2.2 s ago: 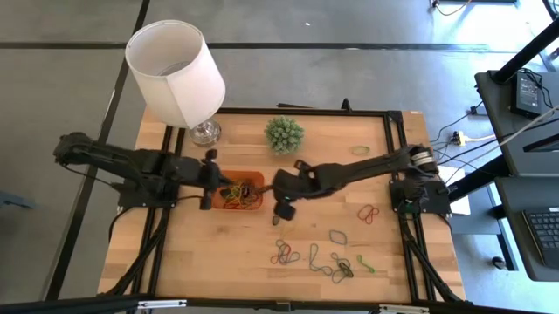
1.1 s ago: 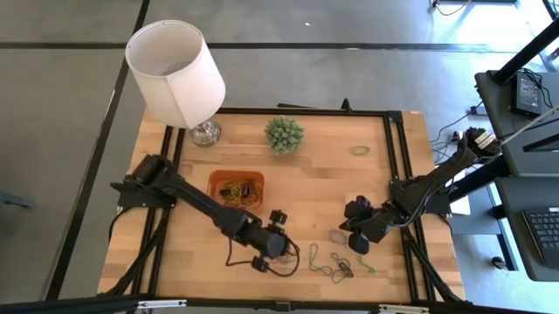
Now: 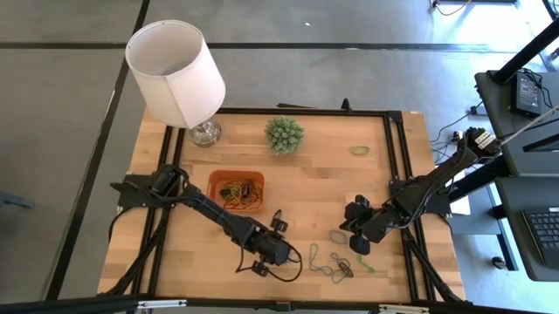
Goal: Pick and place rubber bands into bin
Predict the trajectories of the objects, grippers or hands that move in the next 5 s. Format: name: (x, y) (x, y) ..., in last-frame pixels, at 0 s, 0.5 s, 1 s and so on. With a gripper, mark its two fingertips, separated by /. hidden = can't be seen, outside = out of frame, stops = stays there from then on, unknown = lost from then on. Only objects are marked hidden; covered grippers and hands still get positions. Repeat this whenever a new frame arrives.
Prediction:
gray-blue rubber band: hidden hidden hidden (284, 246) (274, 223) hidden hidden hidden hidden hidden hidden
robot's left gripper: (283, 247)/(280, 254) (284, 250)/(281, 256) (283, 253)/(283, 253) (281, 245)/(281, 245) (255, 208)/(255, 208) (237, 192)/(237, 192) (252, 196)/(252, 197) (250, 198)/(250, 204) (243, 200)/(244, 205) (244, 199)/(244, 199) (238, 187)/(238, 188)
robot's right gripper: (340, 229)/(340, 229) (340, 229)/(340, 229) (340, 229)/(340, 229) (340, 228)/(340, 227) (339, 227)/(339, 226) (338, 223)/(338, 222) (335, 218)/(336, 217) (335, 218)/(336, 217) (335, 218)/(336, 218) (334, 218)/(334, 218) (335, 201)/(335, 201)

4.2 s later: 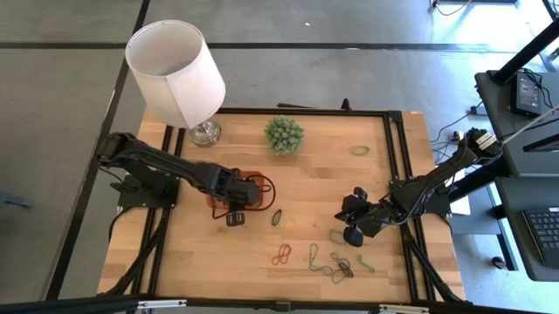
robot's left gripper: (243, 200)/(244, 205) (246, 195)/(246, 195) (233, 182)/(233, 182) (228, 175)/(228, 175) stops
robot's right gripper: (335, 218)/(336, 217) (332, 215)/(332, 214) (348, 197)/(348, 197) (371, 214)/(374, 215) (368, 214)/(377, 217) (369, 213)/(370, 213) (351, 198)/(351, 198) (297, 178)/(297, 178) (244, 185)/(244, 185) (253, 186)/(254, 185) (252, 187)/(255, 181)

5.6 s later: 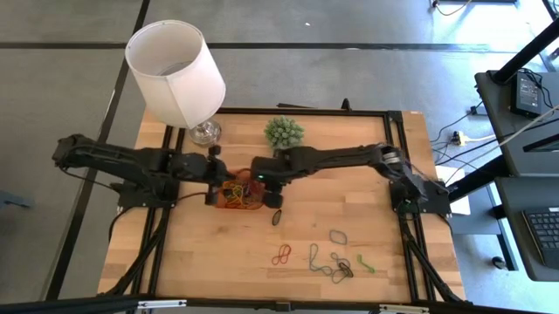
robot's left gripper: (237, 177)/(237, 178) (267, 196)/(267, 196) (280, 210)/(280, 214) (281, 212)/(280, 219) (279, 215)/(277, 219) (281, 219)/(281, 219) (284, 218)/(284, 219) (279, 207)/(278, 213) (279, 211)/(277, 218) (278, 215)/(278, 215) (281, 214)/(281, 214)
robot's right gripper: (268, 184)/(269, 178) (315, 194)/(317, 188) (343, 208)/(344, 203) stops

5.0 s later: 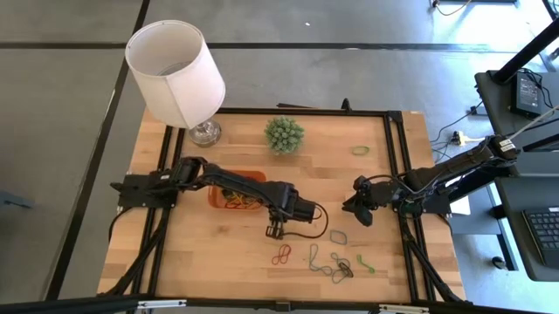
robot's left gripper: (281, 214)/(281, 214) (274, 206)/(274, 206) (247, 186)/(247, 186) (242, 176)/(241, 179) (238, 171)/(237, 174) (226, 173)/(226, 173) (224, 170)/(224, 170) stops
robot's right gripper: (342, 210)/(343, 205) (341, 208)/(343, 204) (338, 199)/(340, 196) (334, 191)/(336, 190) (330, 192)/(333, 191) (323, 160)/(326, 159) (343, 129)/(348, 129) (361, 148)/(367, 147) (366, 153)/(369, 153) (363, 151)/(363, 151) (353, 155)/(354, 155)

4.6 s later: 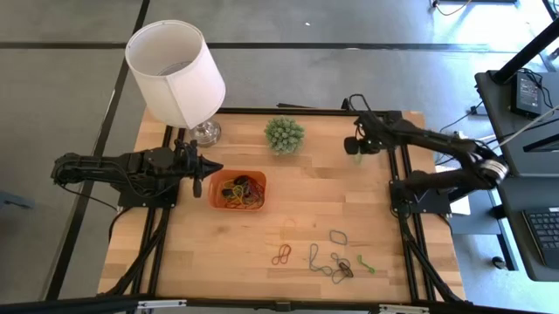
light green rubber band: (358, 155) hidden hidden hidden hidden hidden hidden hidden (245, 190) (245, 190) hidden
robot's left gripper: (224, 167)/(224, 167) (224, 167)/(224, 167) (224, 167)/(224, 167) (224, 167)/(224, 167) (224, 167)/(224, 167) (224, 167)/(224, 167) (224, 169)/(224, 169) (224, 169)/(224, 169) (223, 172)/(223, 172) (238, 185)/(238, 185) (273, 204)/(273, 204)
robot's right gripper: (360, 150)/(361, 150) (355, 152)/(355, 152) (359, 157)/(365, 157) (349, 164)/(349, 164) (299, 153)/(299, 153) (256, 175)/(256, 175) (251, 194)/(251, 194) (249, 197)/(252, 191) (248, 191)/(250, 184) (281, 191)/(281, 188) (333, 205)/(334, 203)

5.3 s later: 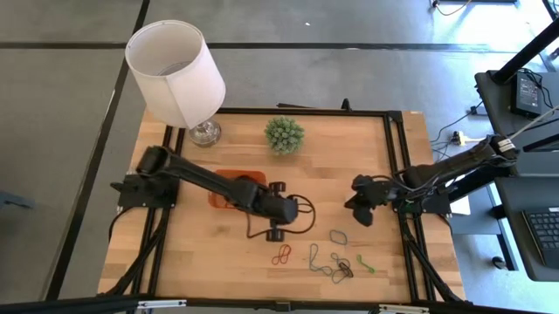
robot's left gripper: (288, 213)/(288, 216) (283, 226)/(284, 234) (281, 231)/(281, 234) (294, 233)/(294, 233) (295, 225)/(295, 226) (289, 229)/(293, 239) (286, 230)/(290, 239) (290, 237)/(290, 237) (298, 220)/(298, 221) (276, 192)/(276, 192) (239, 190)/(239, 190)
robot's right gripper: (345, 207)/(345, 205) (347, 207)/(347, 205) (346, 207)/(347, 205) (346, 207)/(346, 206) (342, 206)/(343, 204) (342, 206)/(343, 204) (342, 207)/(342, 205) (342, 209)/(343, 207) (342, 209)/(342, 207) (337, 205)/(338, 203) (331, 198)/(332, 197)

